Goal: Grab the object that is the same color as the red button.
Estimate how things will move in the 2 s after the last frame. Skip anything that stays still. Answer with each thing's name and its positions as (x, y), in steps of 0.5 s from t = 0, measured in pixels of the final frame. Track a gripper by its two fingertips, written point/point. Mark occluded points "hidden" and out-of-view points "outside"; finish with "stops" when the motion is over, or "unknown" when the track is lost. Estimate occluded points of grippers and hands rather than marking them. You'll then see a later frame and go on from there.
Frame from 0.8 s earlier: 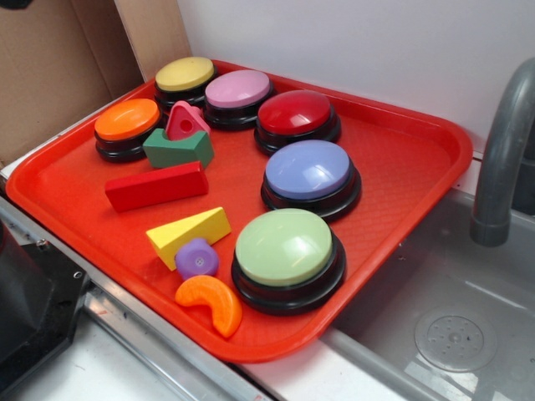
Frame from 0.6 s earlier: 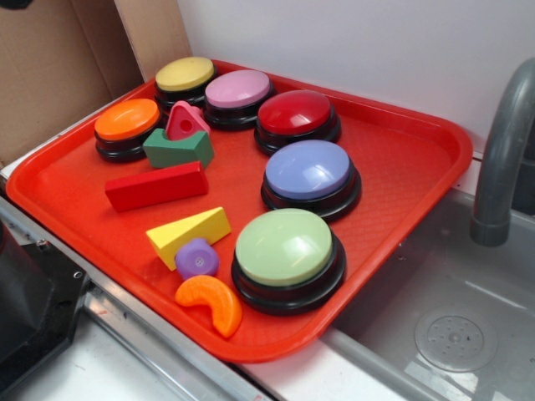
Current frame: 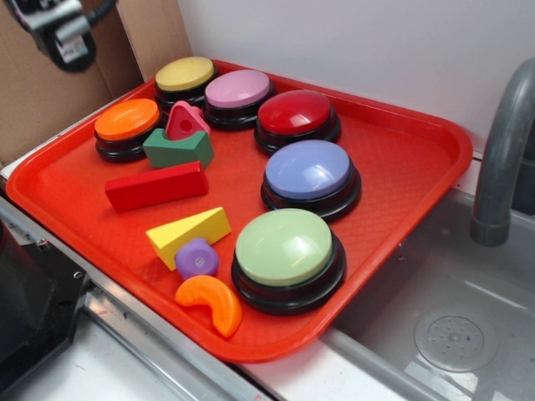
robot's right gripper: (52, 29)/(84, 54) (114, 90)/(133, 125) (129, 140)/(151, 173) (144, 174)/(169, 206) (152, 190)/(171, 210)

